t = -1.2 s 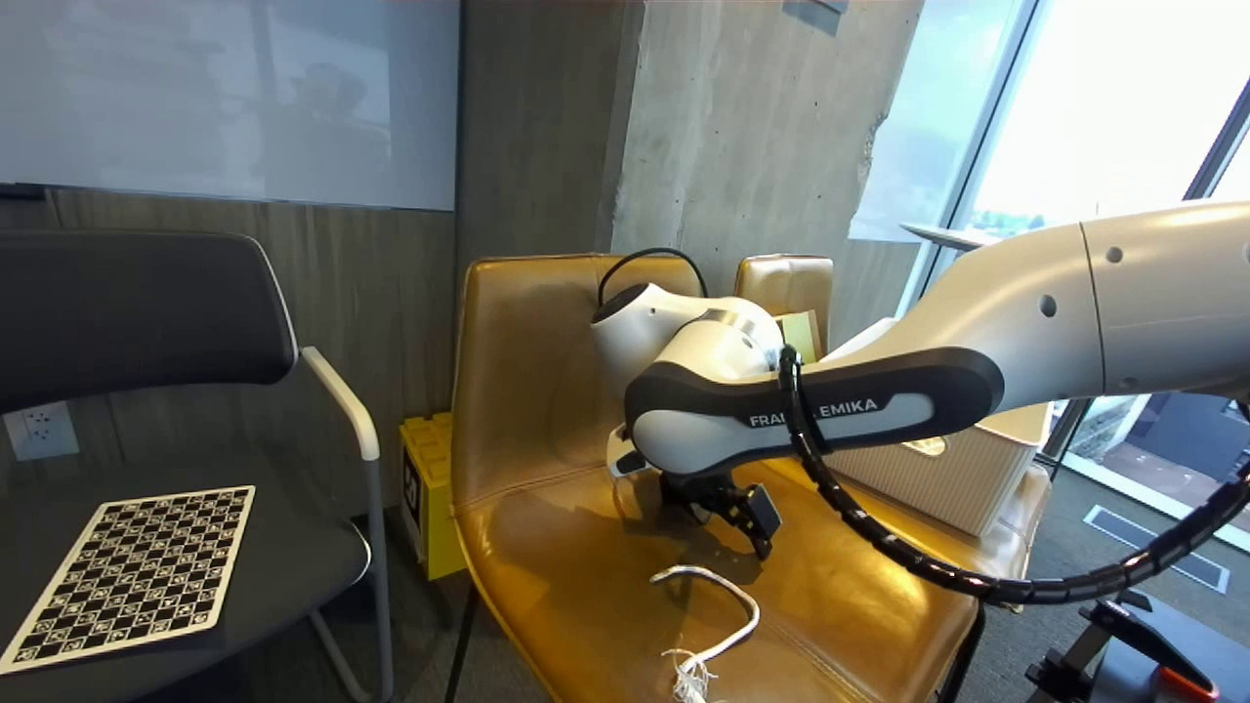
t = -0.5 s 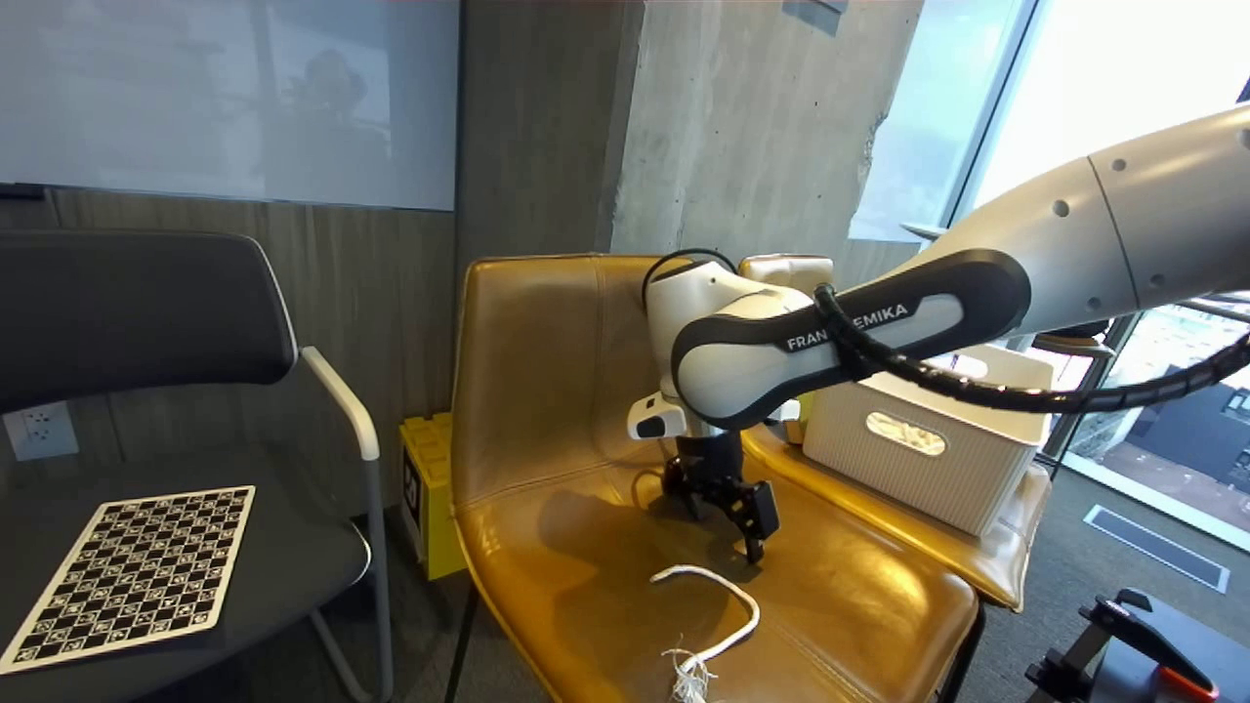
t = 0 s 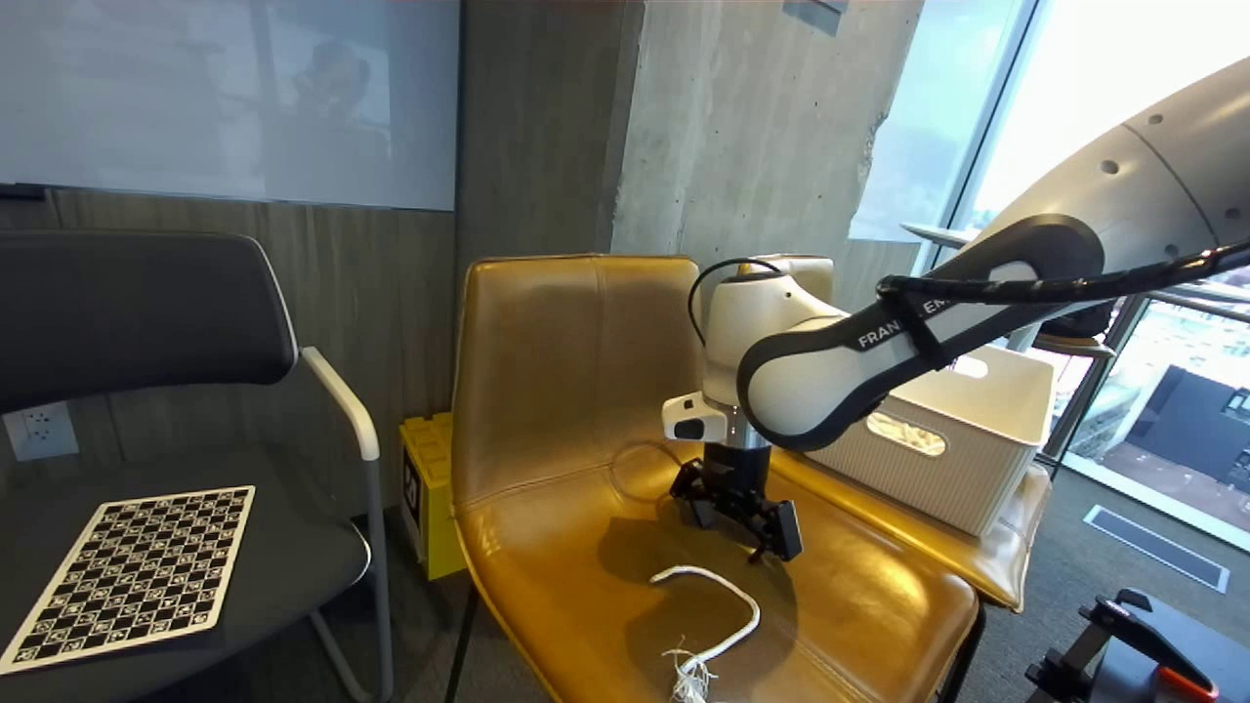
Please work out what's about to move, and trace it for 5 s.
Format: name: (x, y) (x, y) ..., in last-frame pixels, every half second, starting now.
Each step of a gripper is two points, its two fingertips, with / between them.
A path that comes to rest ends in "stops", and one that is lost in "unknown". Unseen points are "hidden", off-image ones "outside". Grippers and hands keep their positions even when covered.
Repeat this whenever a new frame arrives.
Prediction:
white rope with frayed end: (713, 631) (713, 631) (713, 631) (713, 631) (713, 633) (694, 647) (657, 653) (641, 650) (641, 650) (646, 650) (654, 650)
gripper: (701, 539)/(757, 573) (703, 546)/(761, 589) (727, 581)/(794, 632) (728, 579)/(794, 629) (738, 573)/(809, 619) (742, 624)/(826, 674) (714, 630)/(800, 686) (693, 593)/(774, 647) (691, 620)/(774, 676) (704, 629)/(759, 667) (718, 635)/(725, 640)

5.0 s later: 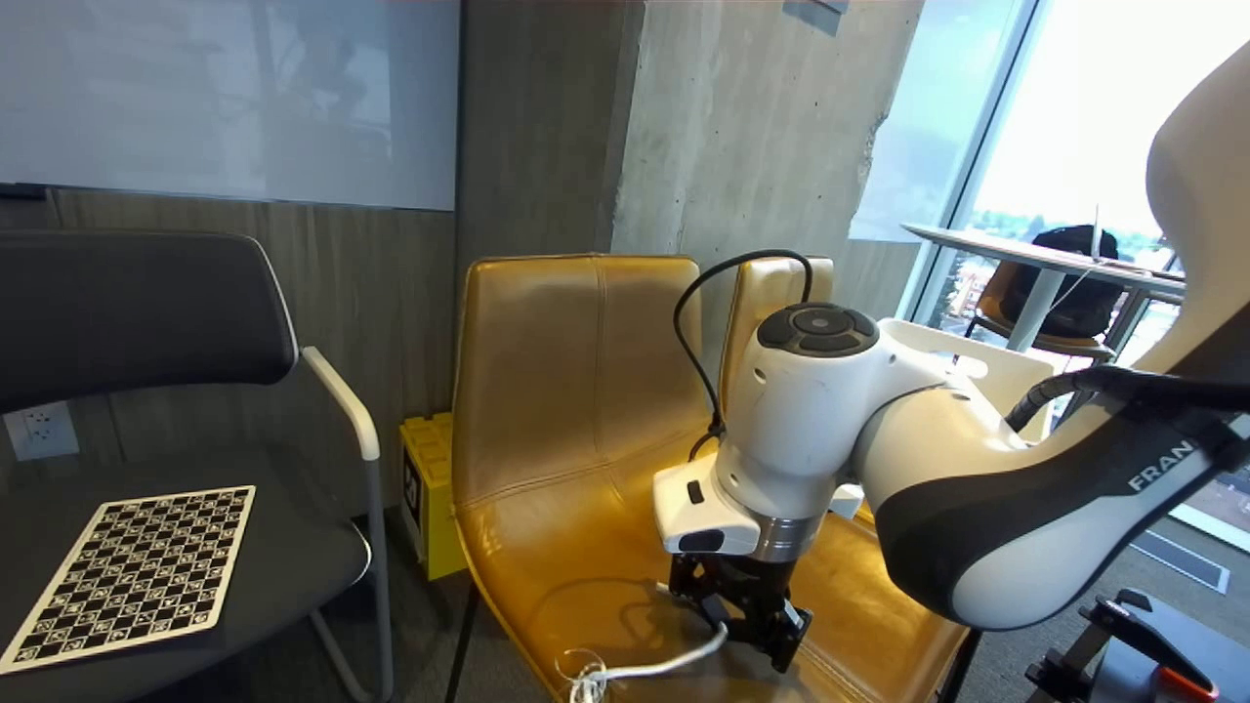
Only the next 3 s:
white rope with frayed end: (654, 650) (649, 593) (722, 464) (831, 323) (894, 268) (915, 273) (936, 278)
gripper: (718, 635)/(725, 640) (710, 576)/(710, 576) (765, 406)/(765, 406) (859, 278)/(859, 278) (985, 207)/(985, 207) (968, 217)/(968, 217) (973, 240)/(973, 240)

